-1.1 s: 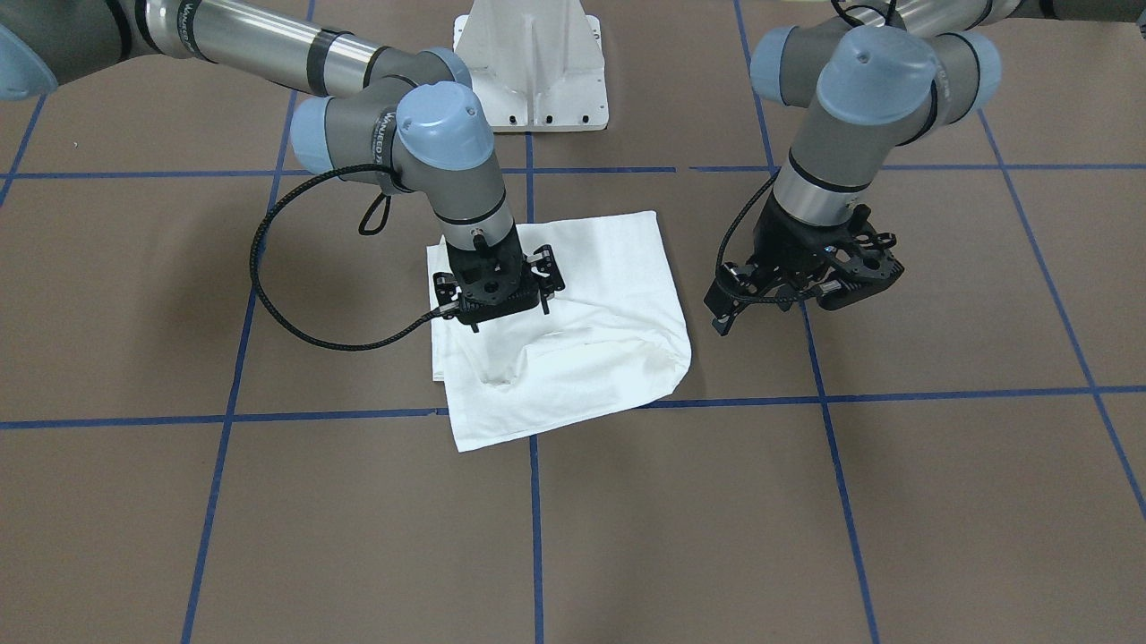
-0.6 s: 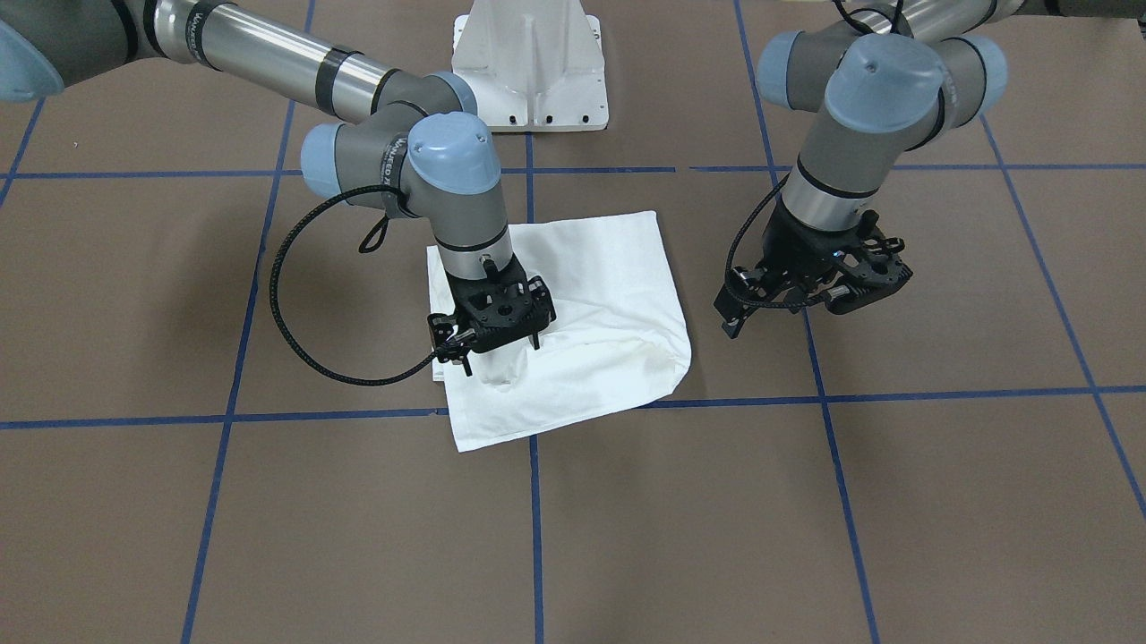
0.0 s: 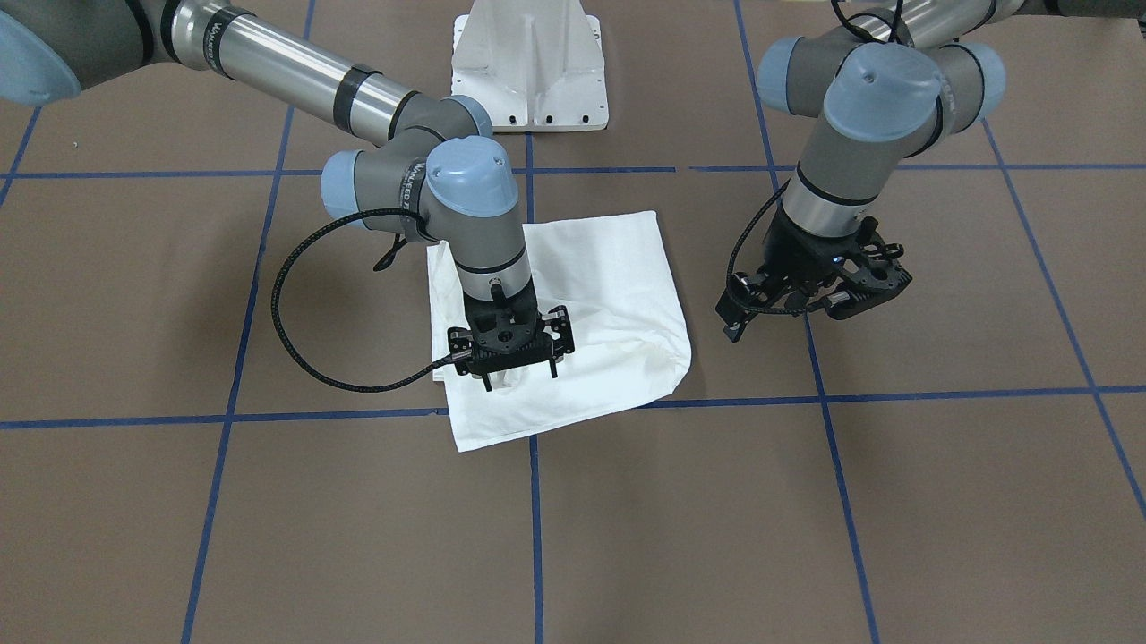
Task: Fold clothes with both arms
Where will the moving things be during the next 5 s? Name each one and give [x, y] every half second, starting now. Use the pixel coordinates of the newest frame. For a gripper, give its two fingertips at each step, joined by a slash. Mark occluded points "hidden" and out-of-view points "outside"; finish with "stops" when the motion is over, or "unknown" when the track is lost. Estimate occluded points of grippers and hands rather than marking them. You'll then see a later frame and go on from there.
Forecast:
folded white garment: [557, 327] [557, 327] [557, 327] [554, 329] [550, 332] [543, 338] stops
robot's left gripper: [788, 314]/[731, 336] [784, 313]/[728, 336] [781, 313]/[725, 335] [780, 312]/[725, 335] [779, 312]/[723, 335] [778, 312]/[723, 334] [780, 311]/[724, 333] [822, 322]/[759, 338] [1004, 338]/[929, 343] outside/[1143, 302] outside
robot's right gripper: [550, 373]/[491, 386] [538, 380]/[484, 385] [527, 381]/[479, 383] [509, 386]/[499, 387] [493, 393]/[491, 393] [464, 403]/[463, 403] [457, 429]/[410, 426] [356, 478]/[268, 482] [74, 498]/outside outside outside

